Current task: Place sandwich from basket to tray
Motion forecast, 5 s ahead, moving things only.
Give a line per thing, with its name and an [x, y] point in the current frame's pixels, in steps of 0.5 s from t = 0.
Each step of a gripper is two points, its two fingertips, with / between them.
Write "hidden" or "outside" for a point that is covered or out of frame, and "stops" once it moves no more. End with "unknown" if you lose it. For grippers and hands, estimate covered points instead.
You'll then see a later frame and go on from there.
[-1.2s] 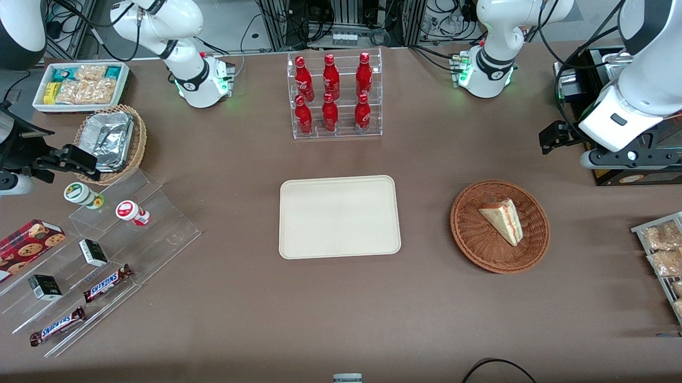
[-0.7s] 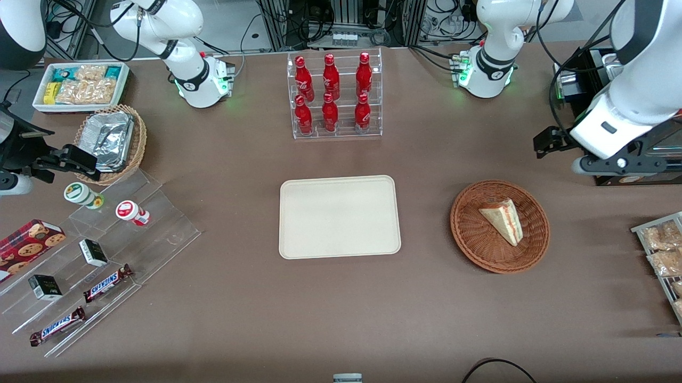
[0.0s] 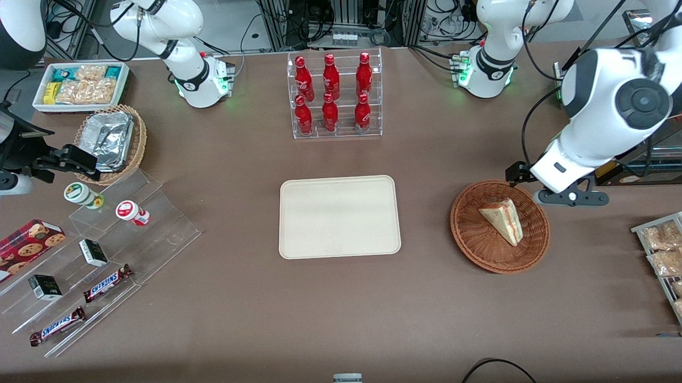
triangular sandwich: [504, 219] [504, 219] [504, 219] [504, 219] [504, 219] [504, 219] [504, 219] [492, 220] [479, 220] [455, 222] [406, 223]
gripper: [513, 184]/[551, 185] [502, 195]/[536, 196] [501, 200]/[533, 194] [501, 210]/[525, 193] [498, 213]/[521, 195] [500, 219]/[521, 200] [495, 218]/[515, 200] [500, 213]/[507, 207] [500, 209]/[504, 206] [453, 206]/[458, 205] [403, 210]/[408, 209]

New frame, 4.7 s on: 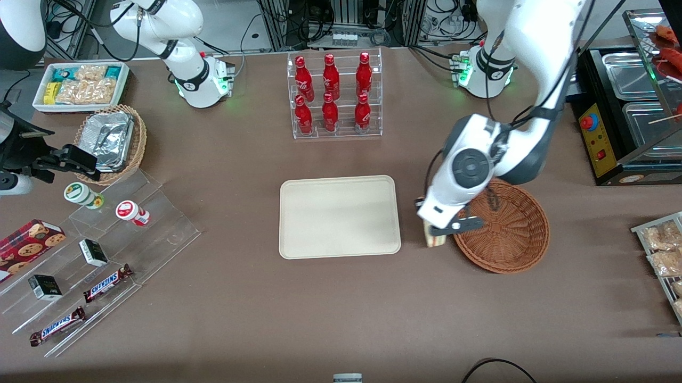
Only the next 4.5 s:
triangular sandwich: [435, 223] [386, 223] [353, 218] [346, 218] stops
gripper: [433, 208]/[438, 207] [385, 209]/[390, 209] [351, 204]/[356, 203] [341, 203]/[346, 202] [338, 207]/[346, 204] [327, 208]/[354, 201] [350, 215]/[382, 210] [407, 228]/[440, 223] [466, 218]/[502, 217] [522, 183]/[562, 186]

